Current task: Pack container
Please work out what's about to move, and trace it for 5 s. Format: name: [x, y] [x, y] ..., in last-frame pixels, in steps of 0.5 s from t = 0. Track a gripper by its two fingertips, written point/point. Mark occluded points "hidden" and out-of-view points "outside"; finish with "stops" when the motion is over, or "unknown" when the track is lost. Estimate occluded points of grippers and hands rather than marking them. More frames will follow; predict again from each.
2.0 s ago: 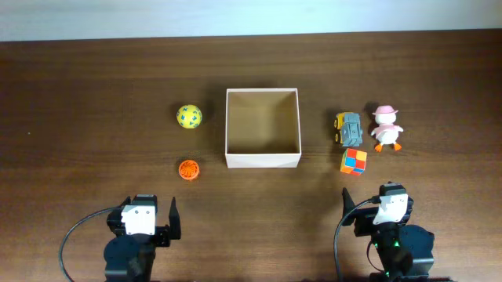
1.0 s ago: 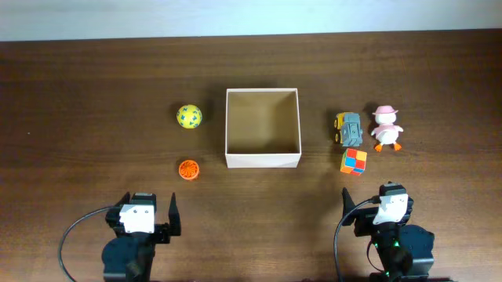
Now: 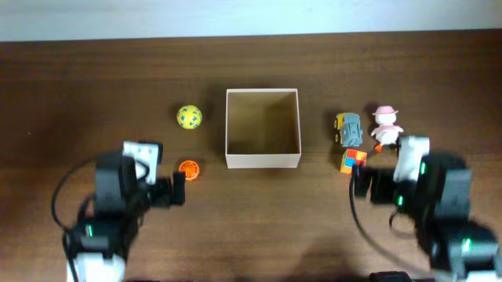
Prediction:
grey and yellow toy truck: [348, 129] [348, 129] [348, 129] [328, 122] [296, 109] [276, 116] [276, 123] stops
toy duck with pink hat: [387, 128] [387, 128] [387, 128] [387, 128] [387, 128] [387, 128] [387, 128] hidden [387, 128] [387, 128] [363, 107]
robot's left gripper: [143, 173]/[183, 176] [144, 138]/[184, 139] stops
robot's right gripper: [354, 169]/[396, 168] [343, 111]/[382, 113] [334, 126]/[361, 128] [341, 133]/[356, 135] [317, 97]/[334, 96] [266, 121]/[281, 119] [274, 114]/[292, 113] [291, 89]/[317, 86] [384, 93]/[411, 98] [373, 126]/[395, 130] [381, 136]/[381, 136]

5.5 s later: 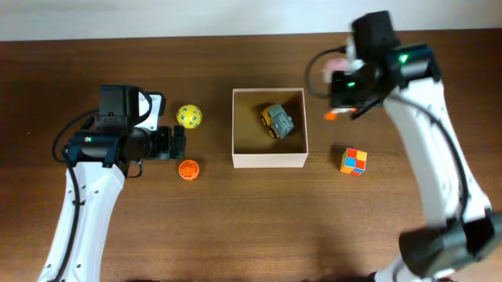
toy duck with pink hat: [340, 88] [288, 106] [254, 128] stops
multicoloured puzzle cube: [354, 161] hidden hidden hidden [354, 161] [355, 162] [347, 128] hidden hidden [282, 147] [282, 147]
robot's left gripper: [145, 140]/[184, 141] [145, 140]/[184, 141] [145, 140]/[184, 141] [145, 140]/[184, 141] [145, 140]/[184, 141] [145, 140]/[184, 141] [145, 140]/[184, 141] [145, 140]/[184, 141] [145, 140]/[184, 141] [145, 140]/[184, 141] [157, 132]/[194, 133]
robot's right gripper: [342, 98]/[342, 98] [268, 118]/[268, 118] [252, 121]/[264, 120] [338, 87]/[366, 90] [348, 142]/[375, 147] [346, 165]/[362, 169] [340, 135]/[357, 137] [282, 120]/[300, 117] [275, 146]/[294, 143] [275, 126]/[304, 122] [385, 101]/[429, 119]

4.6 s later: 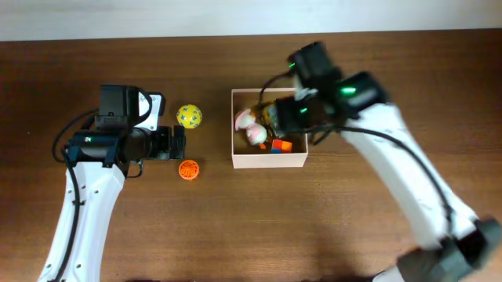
yellow ball with blue marks: [189, 117] [189, 117] [189, 117] [189, 117] [187, 115] [211, 103] [259, 132] [256, 145] [247, 149] stops
robot's left gripper: [145, 140]/[184, 141] [157, 128]/[194, 129] [161, 106]/[193, 104] [177, 117]/[206, 118] [183, 119]/[199, 120] [211, 102]/[230, 106] [256, 136]/[273, 141] [237, 126]/[273, 134] [192, 101]/[229, 107] [170, 148]/[207, 152] [176, 167]/[207, 167]
robot's right gripper: [279, 118]/[311, 114] [393, 102]/[437, 122] [404, 103]/[446, 125] stops

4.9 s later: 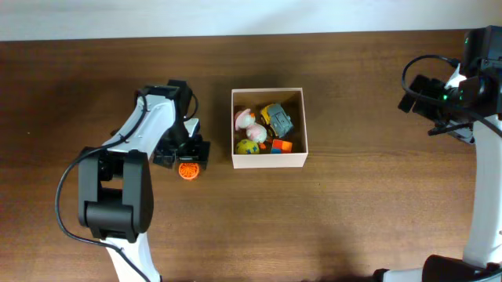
round orange lattice toy: [189, 169] [189, 169] [189, 169] [187, 169] [229, 141] [273, 120] [293, 116] stops
robot's left gripper: [175, 168]/[206, 168] [180, 170]/[209, 172] [179, 174]/[207, 176] [182, 177]/[199, 178] [209, 96]/[230, 101] [243, 106]/[262, 111] [204, 86]/[230, 90] [91, 96]/[150, 92] stops
robot's right gripper: [404, 103]/[446, 125] [404, 103]/[446, 125] [404, 103]/[446, 125] [404, 103]/[446, 125] [404, 103]/[446, 125] [404, 103]/[446, 125] [404, 103]/[446, 125] [404, 103]/[446, 125] [383, 103]/[429, 120] [392, 108]/[444, 114] [360, 184]/[402, 188]

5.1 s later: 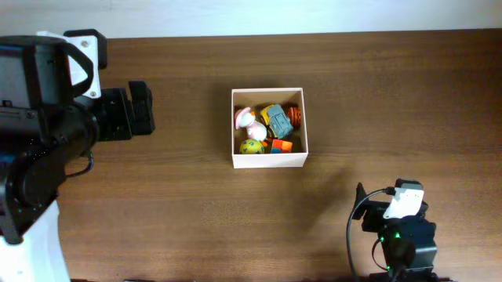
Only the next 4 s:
robot's left gripper: [91, 99]/[151, 95] [92, 99]/[150, 95] [92, 99]/[150, 95] [71, 89]/[132, 82] [97, 137]/[149, 140] [126, 187]/[169, 189] [130, 190]/[172, 192] stops

